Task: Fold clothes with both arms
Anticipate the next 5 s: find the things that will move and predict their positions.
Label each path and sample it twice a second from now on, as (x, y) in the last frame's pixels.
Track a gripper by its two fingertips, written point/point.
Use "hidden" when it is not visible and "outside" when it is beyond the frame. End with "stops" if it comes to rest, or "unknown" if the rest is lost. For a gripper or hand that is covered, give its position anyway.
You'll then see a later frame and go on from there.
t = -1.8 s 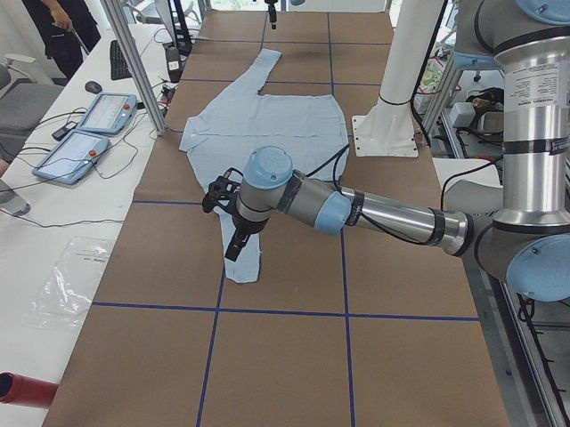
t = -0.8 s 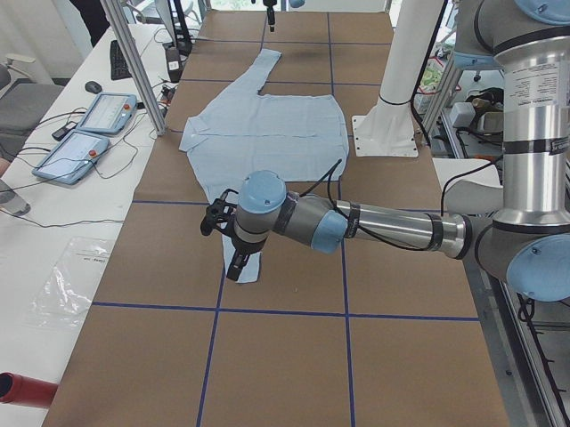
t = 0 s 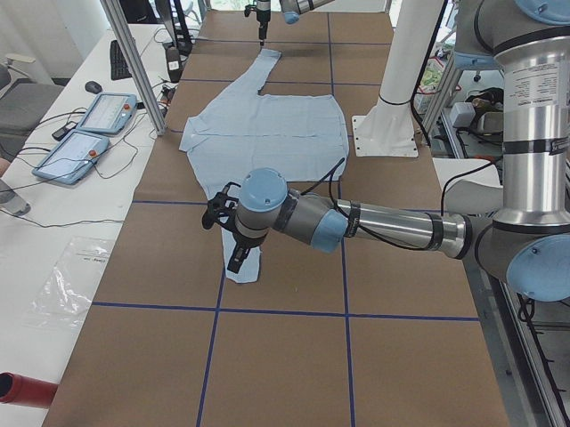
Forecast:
robot's left gripper: (236, 266)/(250, 237) (237, 263)/(251, 235) (238, 264)/(252, 235) (238, 264)/(252, 235) (239, 264)/(253, 235) (240, 264)/(254, 236) (240, 261)/(255, 233) (240, 259)/(255, 231) (240, 254)/(256, 227) (243, 256)/(259, 230) (244, 260)/(260, 233)
robot's right gripper: (263, 47)/(265, 41) (262, 51)/(264, 45) (263, 53)/(266, 46) (265, 54)/(267, 48) (265, 53)/(265, 53) (261, 54)/(261, 54) (258, 78)/(258, 78) (239, 106)/(239, 106) (233, 131)/(233, 131) (229, 137)/(229, 137) (229, 142)/(237, 142)

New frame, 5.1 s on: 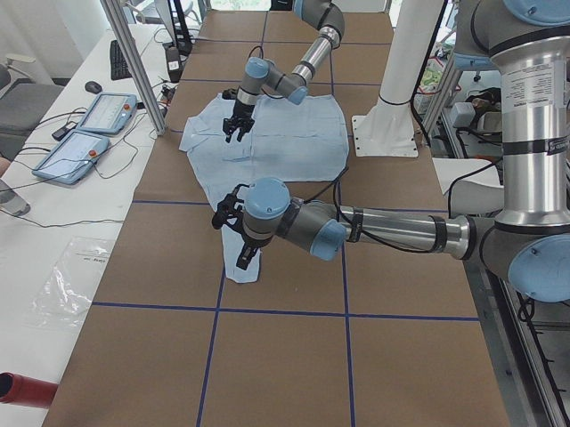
light blue shirt: (259, 150) (259, 150) (259, 150) (259, 150) (259, 150) (259, 149) (259, 148) (259, 147) (260, 145) (260, 141) (261, 139)
robot's left gripper: (245, 261)/(260, 234) (246, 264)/(255, 237) (234, 274)/(242, 249) (229, 278)/(238, 254) (233, 284)/(240, 262) (237, 283)/(241, 270) (238, 269)/(238, 269) (236, 228)/(236, 228) (244, 161)/(244, 161) (248, 114)/(248, 114) (253, 103)/(253, 99)
robot's right gripper: (228, 143)/(238, 142) (231, 138)/(247, 137) (237, 129)/(253, 129) (239, 130)/(255, 129) (239, 130)/(255, 129) (239, 130)/(255, 129) (239, 130)/(255, 129) (242, 107)/(256, 106) (243, 75)/(254, 73) (250, 68)/(259, 65) (257, 64)/(266, 60)

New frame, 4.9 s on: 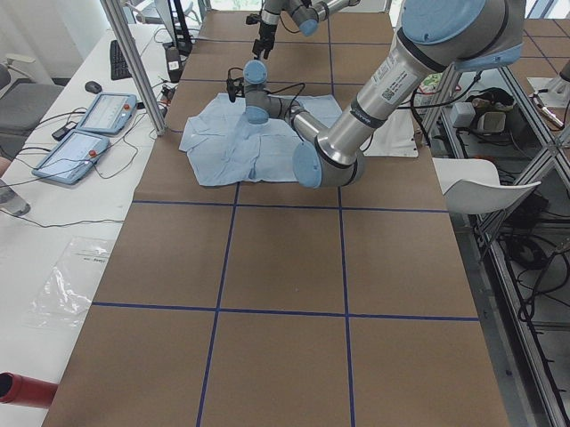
robot's left gripper: (252, 102)/(252, 101) (256, 115)/(255, 98) (262, 135)/(261, 118) (269, 147)/(268, 130) (270, 150)/(269, 133) (270, 151)/(270, 133) (270, 151)/(270, 133) (272, 159)/(271, 141) (285, 176)/(284, 161) (313, 178)/(310, 163) (331, 177)/(326, 164)
robot's right gripper: (256, 64)/(265, 61) (260, 67)/(269, 64) (285, 85)/(295, 82) (320, 100)/(330, 94) (324, 100)/(331, 95) (325, 99)/(332, 93) (327, 99)/(330, 97) stops

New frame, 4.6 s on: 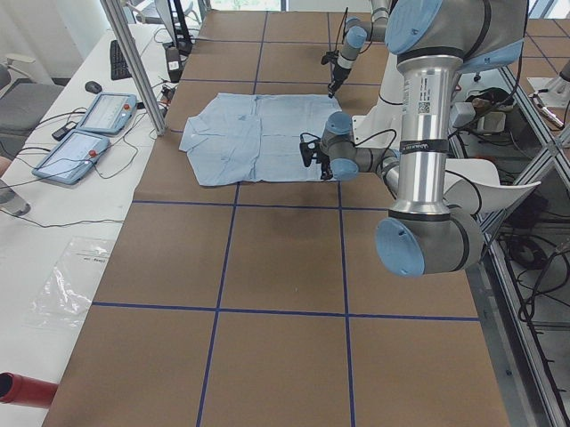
light blue shirt: (261, 139) (261, 139) (261, 139) (261, 139) (261, 138) (261, 138) (257, 137) (250, 136) (241, 137) (233, 138) (228, 139)
robot's left gripper: (321, 178)/(317, 164) (332, 176)/(326, 164) (332, 176)/(328, 167) (336, 181)/(331, 171) (338, 182)/(334, 175) (338, 176)/(338, 176) (329, 158)/(329, 158) (271, 139)/(271, 138) (217, 149)/(217, 149) (200, 160)/(200, 160) (202, 169)/(202, 169)
robot's right gripper: (330, 98)/(331, 98) (331, 99)/(331, 99) (331, 100)/(331, 100) (331, 101)/(331, 101) (331, 100)/(331, 100) (330, 99)/(330, 99) (325, 92)/(325, 92) (298, 82)/(298, 82) (261, 83)/(261, 83) (232, 94)/(232, 94) (222, 93)/(222, 93)

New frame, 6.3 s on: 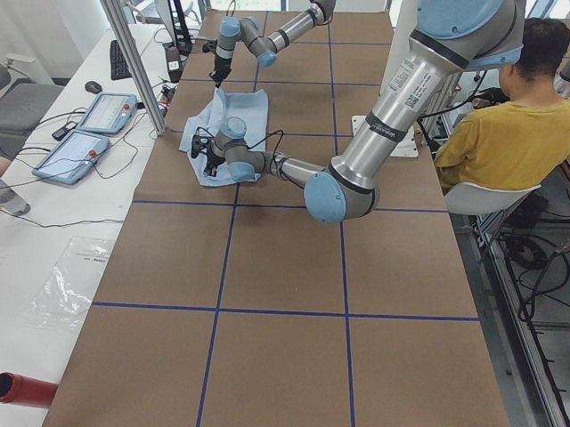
light blue shirt: (228, 139) (228, 139) (228, 139) (228, 139) (228, 139) (228, 139) (228, 138) (231, 135) (237, 132) (259, 125) (282, 118)
robot's left gripper: (207, 171)/(207, 171) (207, 173)/(207, 173) (205, 178)/(206, 168) (208, 177)/(209, 166) (208, 177)/(210, 166) (208, 177)/(210, 166) (209, 178)/(210, 167) (209, 178)/(210, 167) (209, 177)/(210, 166) (211, 170)/(212, 158) (232, 164)/(232, 151)
robot's right gripper: (219, 88)/(219, 88) (219, 90)/(219, 90) (218, 93)/(221, 91) (230, 92)/(241, 88) (250, 95)/(261, 91) (253, 96)/(263, 92) (255, 96)/(260, 94) (259, 93)/(259, 93) (279, 79)/(279, 79) (309, 80)/(309, 80) (339, 81)/(339, 81)

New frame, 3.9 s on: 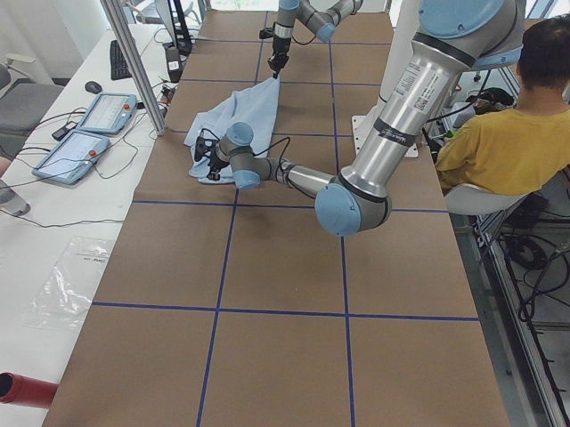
light blue shirt: (234, 133) (256, 126) (279, 119) (296, 114) (303, 112) (304, 113) (304, 115) (303, 118) (302, 121) (292, 126) (281, 133)
robot's left gripper: (209, 177)/(210, 166) (210, 171)/(212, 159) (228, 164)/(228, 152) (267, 158)/(266, 144) (288, 156)/(286, 142) (298, 157)/(296, 144) (302, 154)/(300, 143) (299, 150)/(299, 150) (290, 158)/(290, 158) (249, 167)/(249, 166) (222, 163)/(222, 163)
robot's right gripper: (275, 80)/(275, 80) (305, 80)/(305, 80) (336, 81)/(336, 81) (355, 81)/(355, 81) (364, 81)/(364, 81) (361, 85)/(366, 75) (355, 84)/(362, 73) (353, 85)/(360, 74) (351, 86)/(358, 74) (346, 84)/(354, 74) (334, 86)/(343, 77)

